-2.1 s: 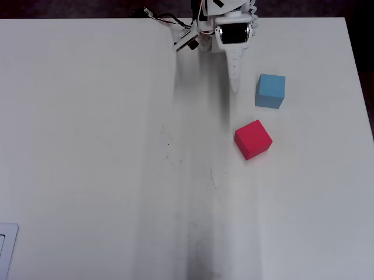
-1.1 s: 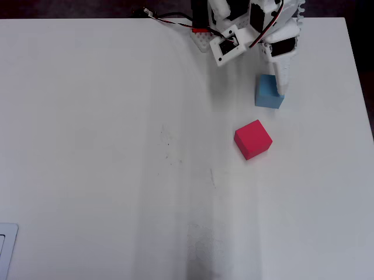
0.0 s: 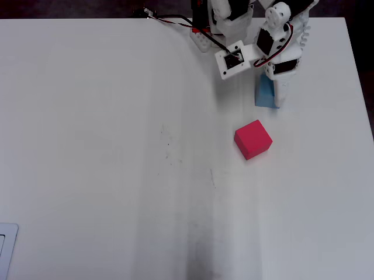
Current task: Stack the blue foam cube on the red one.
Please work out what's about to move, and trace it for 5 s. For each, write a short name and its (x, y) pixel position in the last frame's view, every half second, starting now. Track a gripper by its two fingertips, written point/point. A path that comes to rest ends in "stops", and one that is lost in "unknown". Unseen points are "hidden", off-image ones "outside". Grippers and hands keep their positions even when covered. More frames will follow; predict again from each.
blue foam cube: (270, 91) (269, 93) (269, 93) (280, 91) (272, 102) (252, 122) (249, 127) stops
gripper: (268, 78)/(272, 96) (268, 84)/(270, 94) (268, 84)/(269, 92) (281, 81)/(282, 88) (272, 92)/(270, 99) (250, 114)/(247, 122) (251, 120)/(248, 129) (251, 118)/(247, 129) (252, 114)/(246, 132) (259, 98)/(254, 111) (248, 78)/(245, 85)

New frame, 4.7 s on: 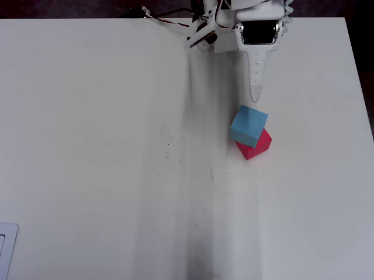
gripper: (259, 83)/(255, 94) (243, 80)/(241, 83) (236, 84)/(235, 85) (234, 88)/(234, 89) stops

